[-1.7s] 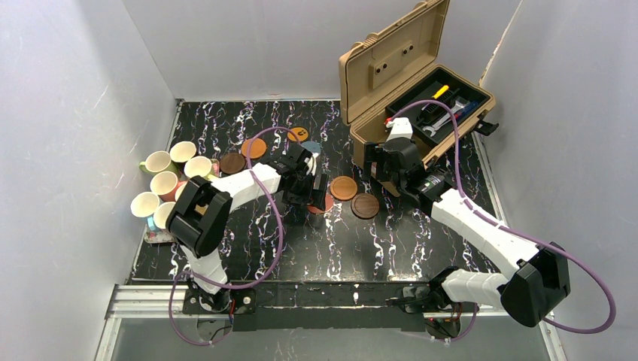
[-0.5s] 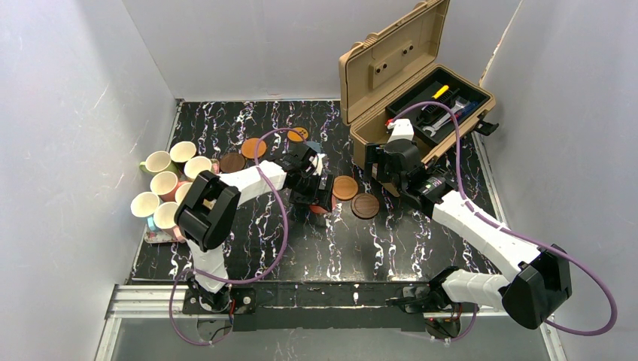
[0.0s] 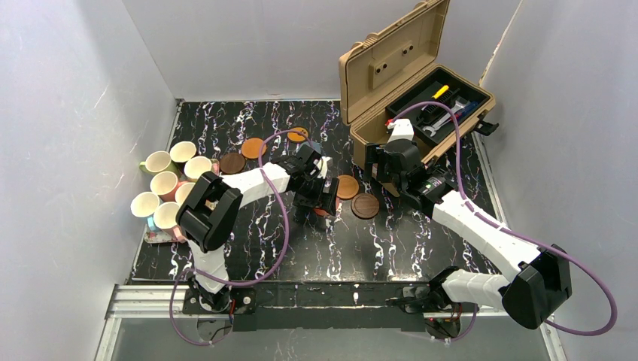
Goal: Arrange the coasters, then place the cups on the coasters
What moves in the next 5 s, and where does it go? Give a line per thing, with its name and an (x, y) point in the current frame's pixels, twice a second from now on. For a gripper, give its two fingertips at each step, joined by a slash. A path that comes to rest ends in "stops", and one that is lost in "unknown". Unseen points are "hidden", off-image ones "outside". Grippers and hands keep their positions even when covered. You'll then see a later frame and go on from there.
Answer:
orange wooden coaster: (253, 149) hidden hidden (253, 149) (253, 149) (253, 149) (261, 160) (272, 175) (285, 186) (295, 191) (301, 192)
robot's left gripper: (316, 211)/(337, 214) (308, 208)/(331, 212) (284, 151)/(309, 149) (264, 151)/(288, 146) (262, 149)/(285, 144) (265, 151)/(287, 145) (271, 160)/(292, 154) (287, 175)/(308, 170) (300, 184)/(321, 181) (309, 189)/(330, 187) (315, 193)/(336, 192)

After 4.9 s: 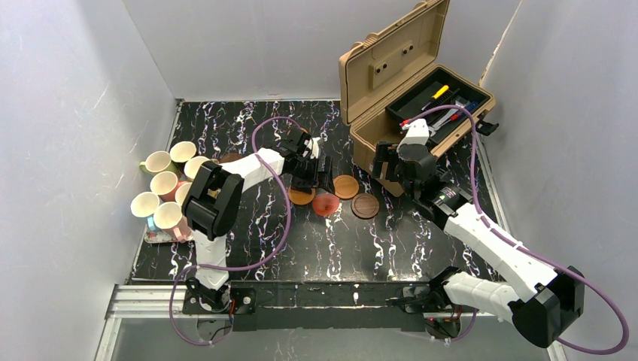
dark brown wooden coaster: (232, 163) (232, 163) (232, 163) (232, 163) (232, 163) hidden hidden (232, 163) (232, 163) (235, 175) (250, 190)
robot's left gripper: (315, 194)/(336, 192) (315, 194)/(336, 192) (315, 193)/(336, 192) (315, 193)/(336, 192) (313, 187)/(335, 188) (294, 143)/(317, 139) (270, 140)/(293, 135) (242, 163)/(265, 156) (240, 167)/(263, 160) (244, 180)/(266, 171) (259, 195)/(281, 186)

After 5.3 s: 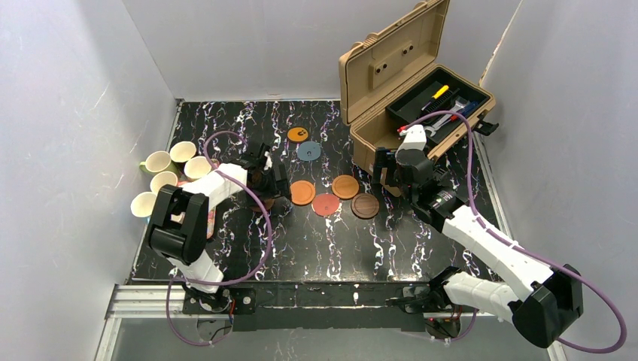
dark brown wooden coaster: (261, 200) (271, 207) (274, 211) (277, 212) stops
robot's left gripper: (269, 205)/(293, 198) (279, 211)/(303, 204) (284, 216)/(308, 209) (288, 216)/(311, 209) (291, 215)/(314, 209) (292, 214)/(316, 207) (293, 212)/(317, 205) (293, 212)/(316, 205) (293, 205)/(316, 198) (291, 157)/(317, 152) (282, 139)/(307, 136)

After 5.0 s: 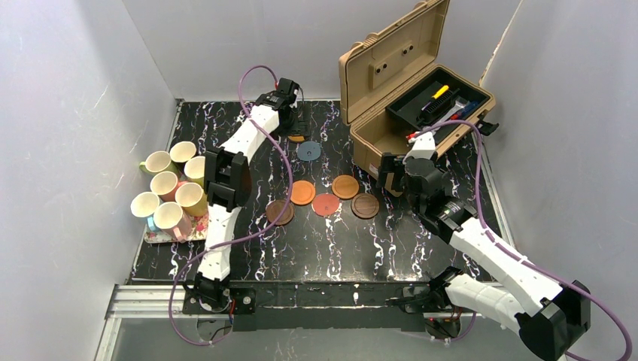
blue coaster: (309, 151) (309, 151) (309, 151) (309, 151) (309, 151) (309, 151) (309, 151) (309, 151) (307, 152) (300, 153) (292, 153)
robot's left gripper: (282, 138)/(306, 135) (285, 133)/(309, 133) (287, 135)/(311, 135) (289, 136)/(311, 138) (284, 135)/(307, 137) (274, 138)/(296, 137) (280, 145)/(302, 143) (306, 138)/(329, 139) (300, 142)/(322, 147) (295, 145)/(314, 150) (279, 155)/(298, 158)

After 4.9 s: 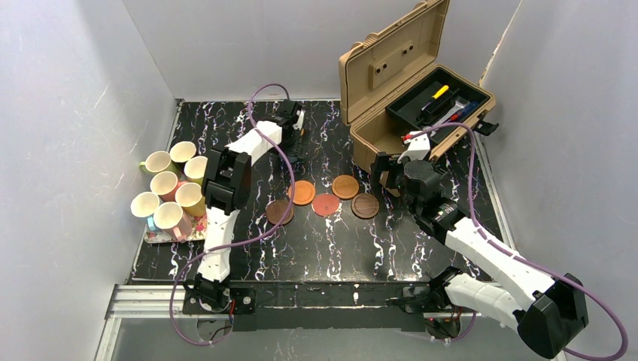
blue coaster: (292, 154) (289, 152) (289, 152) (289, 152) (289, 152) (289, 152) (289, 152) (286, 154) (274, 174) (269, 184) (265, 192)
robot's left gripper: (280, 154)/(299, 157) (272, 161)/(294, 161) (267, 135)/(293, 133) (210, 138)/(238, 129) (208, 137)/(238, 130) (211, 135)/(241, 129) (214, 134)/(244, 129) stops
robot's right gripper: (372, 163)/(402, 162) (371, 166)/(400, 164) (333, 171)/(359, 159) (282, 161)/(307, 149) (279, 161)/(301, 149) (282, 154)/(303, 144) (277, 154)/(296, 143) (272, 160)/(288, 145) (263, 176)/(277, 159) (262, 190)/(275, 171) (257, 197)/(269, 178)

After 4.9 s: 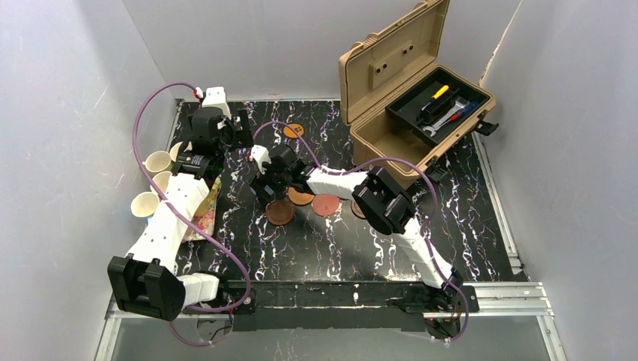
robot's left gripper: (217, 135)/(247, 130) (218, 135)/(248, 130) (220, 136)/(249, 131) (220, 136)/(250, 131) (220, 136)/(250, 131) (220, 136)/(250, 131) (220, 136)/(249, 130) (234, 124)/(262, 116) (266, 118)/(288, 111) (276, 123)/(295, 114) (279, 121)/(297, 110)
robot's right gripper: (257, 197)/(269, 177) (255, 203)/(267, 183) (255, 205)/(266, 185) (253, 208)/(265, 187) (252, 208)/(264, 188) (252, 209)/(265, 190) (255, 197)/(272, 178) (289, 164)/(311, 148) (331, 158)/(357, 145) (348, 153)/(375, 142) (351, 151)/(378, 140)

